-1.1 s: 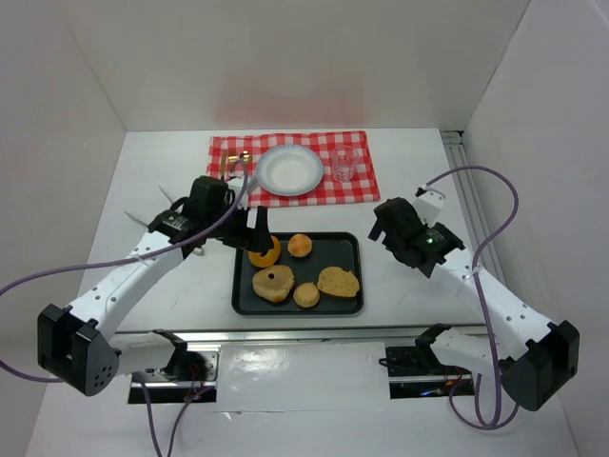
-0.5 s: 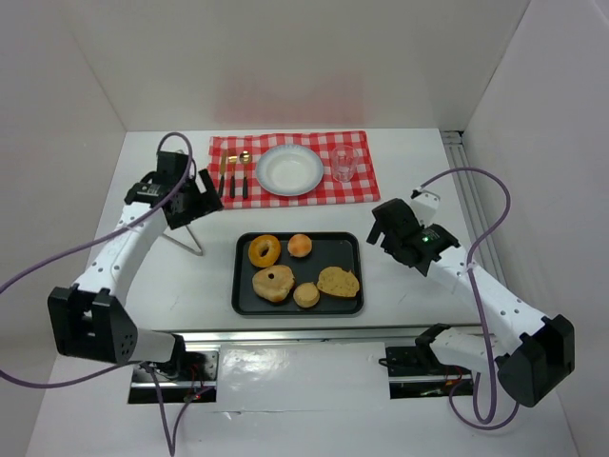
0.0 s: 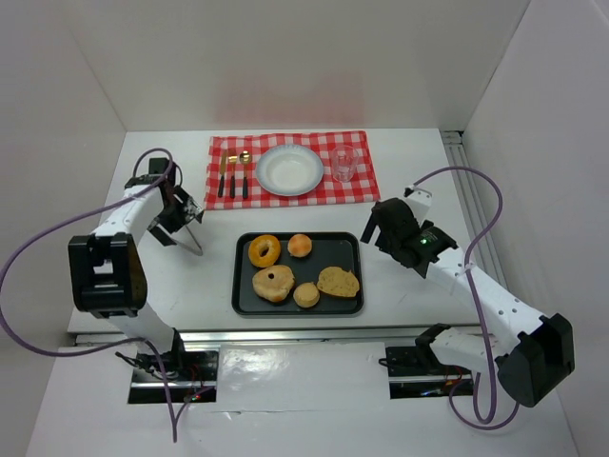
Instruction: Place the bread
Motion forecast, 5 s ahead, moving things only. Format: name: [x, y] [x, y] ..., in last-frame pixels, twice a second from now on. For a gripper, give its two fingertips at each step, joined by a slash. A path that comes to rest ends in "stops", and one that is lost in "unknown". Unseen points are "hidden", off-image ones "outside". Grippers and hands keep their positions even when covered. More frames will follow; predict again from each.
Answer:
orange ring-shaped bread: [265, 250] [265, 250] [265, 250] [265, 250] [265, 250] [265, 250] [265, 250] [265, 250] [265, 248] [272, 207] [281, 156]
metal tongs: [171, 225] [171, 222] [171, 215] [177, 205] [220, 223] [239, 256] [244, 263] [248, 265] [251, 262] [260, 226] [277, 171]
robot's left gripper: [176, 242]/[198, 222] [175, 248]/[195, 227] [178, 229]/[183, 223] [184, 205]/[190, 202] [210, 229]/[223, 228] [229, 263]/[246, 266] [232, 270]/[248, 272] [237, 272]/[251, 275] [243, 274]/[252, 276] [247, 236]/[257, 238] [275, 180]/[284, 180]
robot's right gripper: [371, 233]/[403, 245] [367, 235]/[399, 246] [360, 236]/[392, 245] [349, 229]/[380, 236] [356, 221]/[387, 230] stops

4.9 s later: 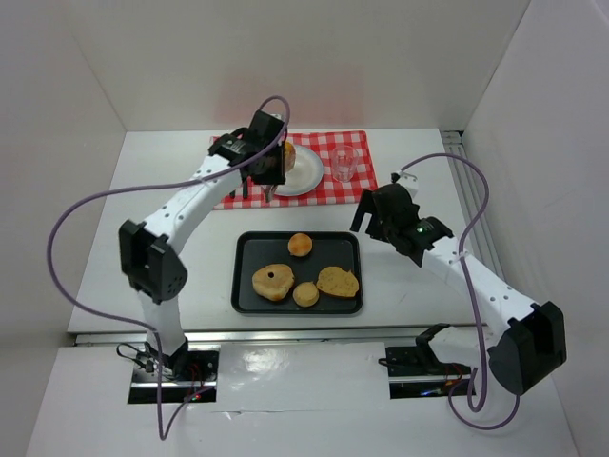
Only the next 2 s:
orange ring-shaped bread: [281, 156] hidden [282, 171] stops
metal tongs: [276, 170] [284, 173] [251, 150] [172, 209] [183, 226]
robot's left gripper: [272, 182]/[281, 181] [274, 185]/[290, 185] [239, 161]/[256, 159] [172, 233]/[187, 225] [177, 240]/[202, 224]

